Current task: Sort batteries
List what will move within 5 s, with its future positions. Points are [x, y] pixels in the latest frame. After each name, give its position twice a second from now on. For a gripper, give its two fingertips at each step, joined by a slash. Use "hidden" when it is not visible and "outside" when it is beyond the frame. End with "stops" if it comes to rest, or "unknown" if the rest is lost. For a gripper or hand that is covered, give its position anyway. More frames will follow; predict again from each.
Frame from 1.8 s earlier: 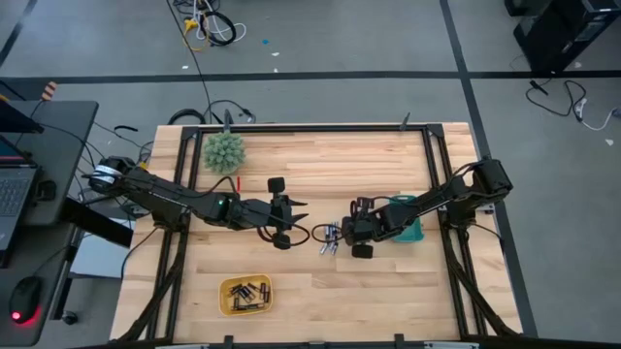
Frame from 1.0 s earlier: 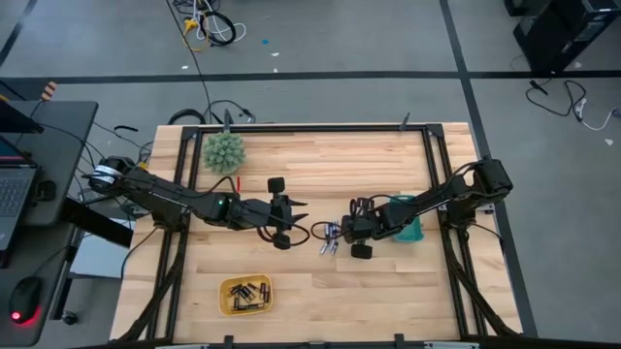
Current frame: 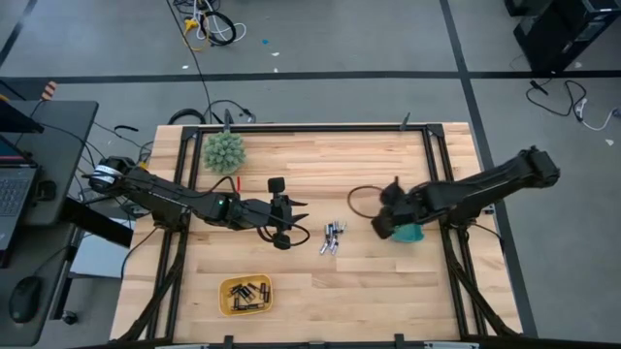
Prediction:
robot's right gripper: [385, 213]/[385, 213] [405, 211]/[406, 211] [407, 216]/[407, 216] [406, 217]/[408, 216] [399, 217]/[401, 217] [369, 214]/[369, 214] [345, 207]/[345, 207] [342, 220]/[343, 218] [344, 229]/[344, 221] [344, 231]/[344, 222] [346, 235]/[345, 227]

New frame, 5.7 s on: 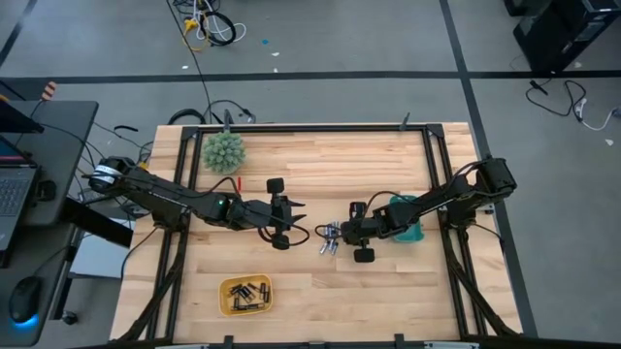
robot's right gripper: [348, 240]/[348, 235] [349, 239]/[349, 238] [353, 239]/[353, 239] [375, 218]/[375, 217] [406, 215]/[406, 214] [413, 220]/[415, 219] [412, 221]/[415, 220] [387, 217]/[390, 215] [351, 213]/[353, 210] [331, 243]/[331, 239] [333, 251]/[332, 247]

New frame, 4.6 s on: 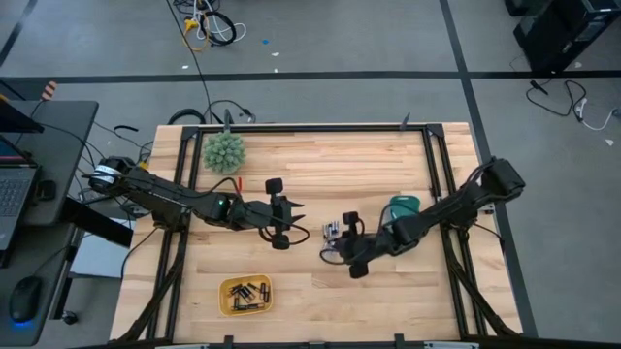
silver and blue battery: [324, 248] [324, 248] [324, 248] [324, 248] [324, 248] [324, 248] [323, 248] [324, 241] [348, 227] [381, 218] hidden
robot's right gripper: [332, 246]/[331, 242] [331, 250]/[331, 246] [323, 250]/[322, 244] [325, 252]/[324, 245] [324, 253]/[323, 246] [323, 250]/[323, 248] [322, 249]/[321, 247] [320, 246]/[320, 244] [344, 228]/[344, 226] [389, 214]/[390, 213] [400, 210]/[402, 209]

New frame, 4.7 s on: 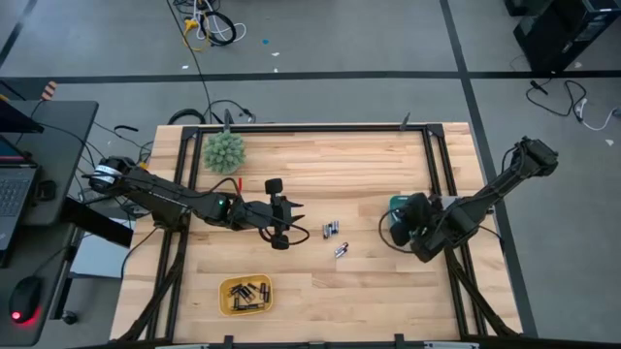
slim silver and blue battery: [341, 248] [341, 248] [341, 248] [341, 248] [341, 248] [341, 248] [341, 248] [341, 248] [337, 245] [330, 238] [330, 238]
robot's right gripper: [396, 213]/[397, 212] [402, 210]/[403, 210] [401, 211]/[404, 210] [401, 211]/[404, 210] [400, 210]/[404, 210] [388, 213]/[392, 211] [354, 231]/[355, 226] [343, 250]/[343, 245] [346, 260]/[345, 255] [345, 256]/[344, 252] [342, 252]/[341, 248]

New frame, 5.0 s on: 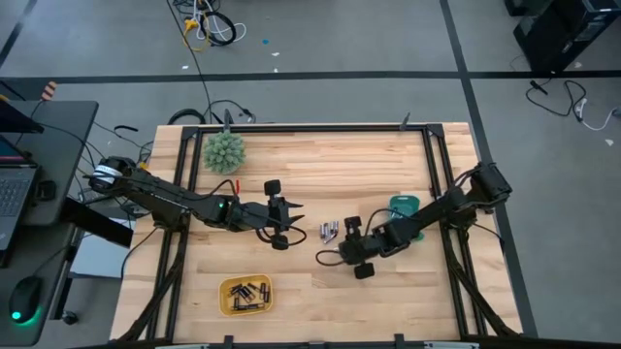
robot's right gripper: [342, 252]/[341, 248] [342, 252]/[342, 251] [349, 241]/[349, 240] [397, 220]/[397, 220] [413, 220]/[413, 219] [396, 219]/[396, 219] [357, 220]/[357, 220] [339, 218]/[339, 218] [325, 236]/[325, 235] [329, 243]/[329, 239] [332, 240]/[331, 234]

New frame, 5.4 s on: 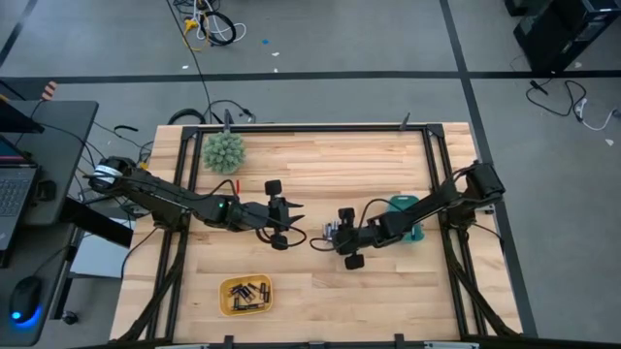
slim silver and blue battery: [330, 238] [331, 238] [333, 238] [345, 232] hidden hidden hidden hidden hidden hidden hidden
robot's left gripper: [303, 206]/[304, 215] [303, 206]/[304, 215] [303, 206]/[304, 215] [303, 206]/[304, 215] [303, 206]/[304, 215] [303, 206]/[304, 215] [303, 206]/[304, 215] [303, 206]/[304, 215] [309, 214]/[311, 222] [312, 224]/[316, 229] [315, 223]/[320, 227]
robot's right gripper: [333, 242]/[332, 236] [333, 243]/[332, 238] [333, 243]/[333, 242] [351, 238]/[351, 237] [397, 215]/[398, 215] [407, 215]/[408, 215] [402, 213]/[406, 212] [365, 211]/[367, 208] [359, 206]/[361, 202] [357, 199]/[359, 196] [356, 200]/[359, 196]

